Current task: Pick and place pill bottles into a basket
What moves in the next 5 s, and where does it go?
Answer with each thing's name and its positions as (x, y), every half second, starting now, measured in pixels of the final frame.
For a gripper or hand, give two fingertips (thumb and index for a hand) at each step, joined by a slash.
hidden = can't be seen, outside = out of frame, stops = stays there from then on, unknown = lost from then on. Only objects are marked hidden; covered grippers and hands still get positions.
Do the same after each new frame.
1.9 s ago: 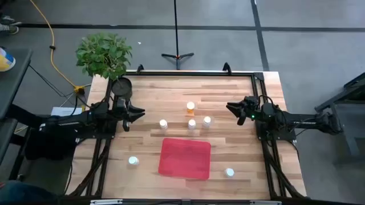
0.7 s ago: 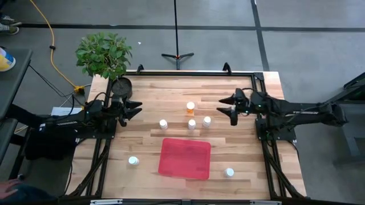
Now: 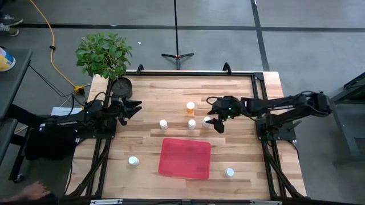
small white pill bottle: (206, 122) (206, 122) (206, 122) (206, 122) (206, 122) (206, 122) (206, 120) (204, 119) (201, 123) (198, 136) (197, 147)
human hand: (49, 192)/(42, 183) (50, 196)/(42, 189) (38, 197)/(39, 187) (31, 198)/(36, 186) outside outside (30, 196)/(39, 186) (43, 196)/(42, 188) (34, 196)/(36, 186) outside outside
robot's right gripper: (205, 122)/(206, 115) (203, 124)/(204, 117) (204, 125)/(205, 118) (205, 124)/(205, 119) (205, 123)/(205, 118) (205, 123)/(205, 118) (204, 122)/(205, 118) (203, 120)/(203, 115) (200, 124)/(200, 118) (200, 140)/(199, 134) (197, 150)/(196, 144)

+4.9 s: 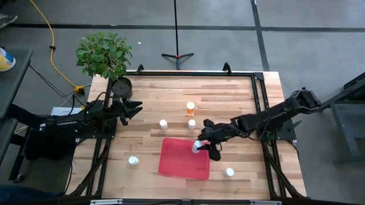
robot's right gripper: (197, 149)/(196, 143) (197, 150)/(196, 145) (199, 150)/(198, 144) (198, 152)/(197, 146) (199, 154)/(197, 149) (199, 155)/(197, 148) (199, 155)/(197, 148) (201, 154)/(199, 146) (221, 168)/(217, 161) (232, 176)/(227, 166) (232, 177)/(226, 167)

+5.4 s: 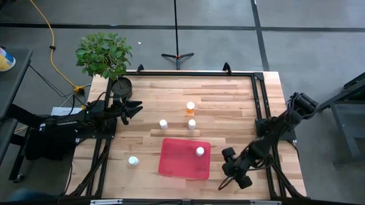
white pill bottle: hidden hidden (229, 174) (230, 175) (230, 177) (230, 178) (229, 176) (227, 175) (224, 163) (212, 140) (204, 127)
robot's right gripper: (230, 179)/(225, 169) (233, 179)/(227, 170) (234, 173)/(226, 166) (235, 173)/(226, 167) (234, 174)/(225, 169) (235, 174)/(226, 170) (234, 175)/(228, 171) (232, 173)/(228, 168) (227, 165)/(226, 158) (213, 143)/(214, 137) (204, 128)/(205, 123)

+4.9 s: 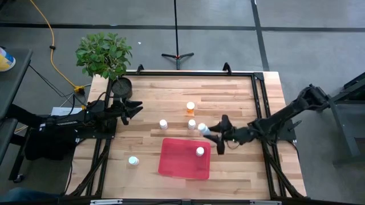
white pill bottle: (204, 130) (204, 114) (203, 112) (203, 110) (203, 109) (203, 108) stops
robot's left gripper: (142, 103)/(143, 108) (142, 101)/(143, 108) (145, 100)/(145, 106) (159, 99)/(159, 106) (176, 98)/(176, 106) (191, 99)/(191, 110) (201, 103)/(202, 114) (203, 104)/(204, 114) (206, 103)/(207, 112) stops
robot's right gripper: (204, 133)/(205, 128) (202, 120)/(204, 115) (202, 116)/(203, 112) (202, 116)/(203, 111) (201, 116)/(203, 111) (201, 116)/(202, 111) (201, 114)/(202, 109) stops

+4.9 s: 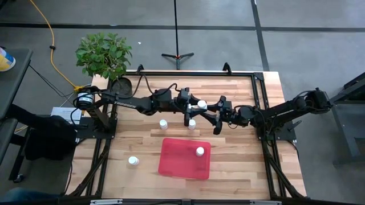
white pill bottle: (202, 106) (201, 104) (195, 103) (189, 101) (187, 104) (186, 112) (185, 129) (187, 141) (190, 147) (187, 150) (185, 151)
robot's left gripper: (206, 101)/(207, 109) (206, 100)/(206, 108) (200, 97)/(200, 105) (193, 96)/(194, 104) (191, 96)/(192, 104) (191, 108)/(191, 117) (190, 128)/(188, 137) (192, 139)/(190, 148) (197, 146)/(196, 155) (191, 147)/(190, 155) (189, 149)/(188, 157)
robot's right gripper: (201, 114)/(202, 108) (200, 115)/(202, 108) (205, 125)/(205, 119) (226, 124)/(226, 123) (230, 116)/(230, 116) stops

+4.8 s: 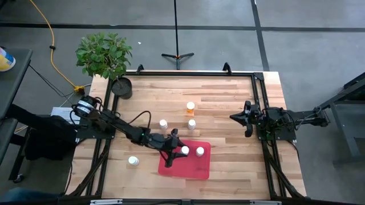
robot's left gripper: (189, 148)/(187, 157) (190, 150)/(189, 158) (190, 151)/(189, 159) (190, 146)/(190, 156) (190, 148)/(189, 156) (190, 146)/(190, 157) (191, 144)/(191, 155) (188, 137)/(187, 148) (176, 139)/(176, 150) (154, 145)/(155, 155) (139, 150)/(140, 161)

